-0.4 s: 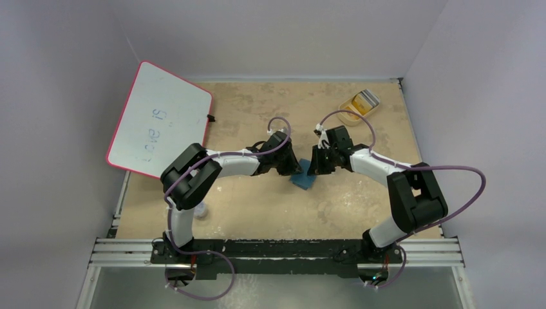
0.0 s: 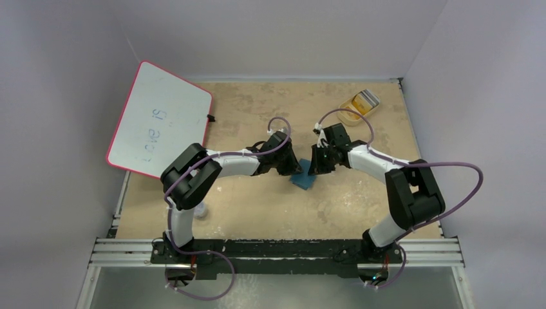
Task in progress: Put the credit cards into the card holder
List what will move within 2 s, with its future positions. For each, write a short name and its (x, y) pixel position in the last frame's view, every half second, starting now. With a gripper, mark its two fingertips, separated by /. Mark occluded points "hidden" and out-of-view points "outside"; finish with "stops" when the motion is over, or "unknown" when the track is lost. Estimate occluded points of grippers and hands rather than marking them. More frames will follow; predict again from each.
robot's left gripper: (300, 171)/(302, 170) (300, 171)/(302, 170) (301, 171)/(303, 170) (288, 165)/(295, 163) (248, 134)/(266, 129)
robot's right gripper: (310, 173)/(310, 173) (308, 173)/(309, 173) (309, 175)/(309, 175) (309, 158)/(314, 158) (317, 135)/(340, 133)

